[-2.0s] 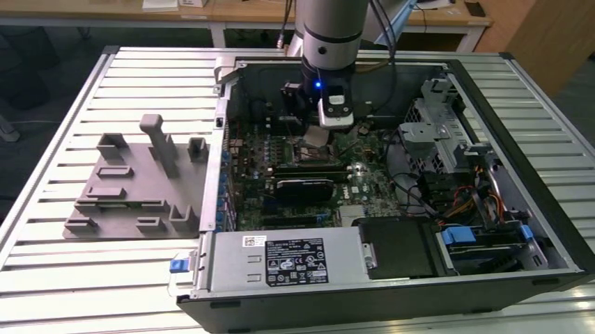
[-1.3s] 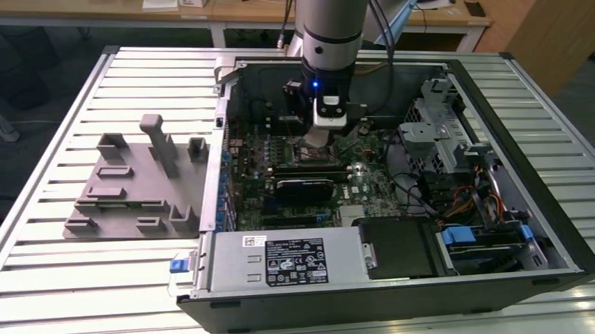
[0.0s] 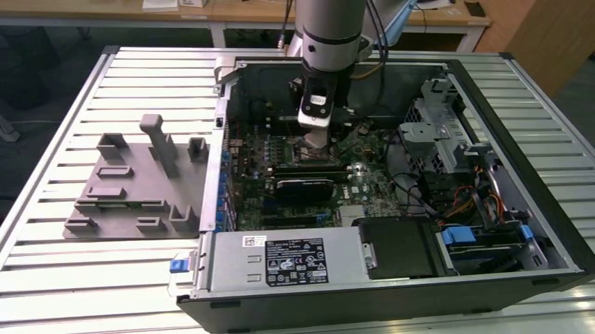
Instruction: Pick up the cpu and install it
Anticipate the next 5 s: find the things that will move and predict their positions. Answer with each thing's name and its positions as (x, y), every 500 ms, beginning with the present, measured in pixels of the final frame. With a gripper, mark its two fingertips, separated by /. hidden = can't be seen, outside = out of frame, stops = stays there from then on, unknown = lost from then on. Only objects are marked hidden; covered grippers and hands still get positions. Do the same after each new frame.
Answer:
gripper: (328, 149)/(310, 136) (328, 150)/(312, 136) (327, 151)/(313, 136) (327, 152)/(314, 137) (326, 153)/(316, 137) (326, 155)/(317, 137) (325, 156)/(318, 138) (324, 157)/(319, 139) stops

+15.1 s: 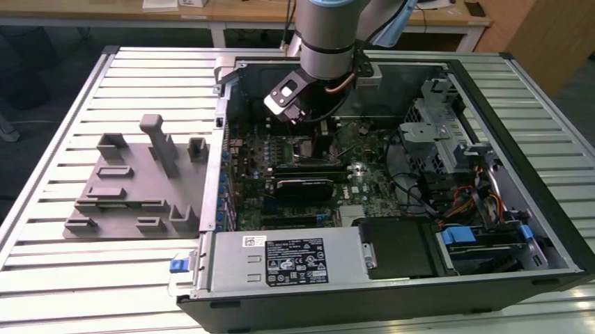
gripper: (315, 160)/(313, 141) (315, 157)/(313, 145) (314, 153)/(314, 149) (314, 151)/(314, 150) stops

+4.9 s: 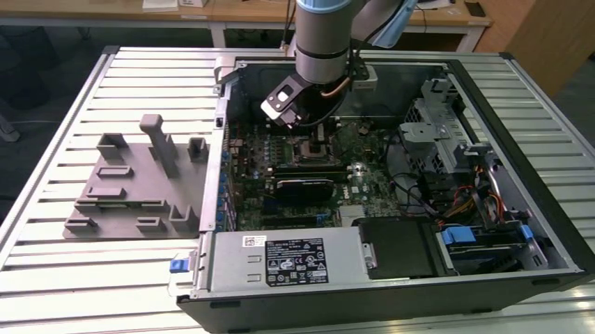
gripper: (313, 154)/(313, 153) (313, 154)/(313, 154) (313, 154)/(313, 154) (313, 153)/(313, 153) (313, 151)/(313, 150) (314, 146)/(314, 146) (315, 140)/(315, 140) (316, 136)/(316, 136) stops

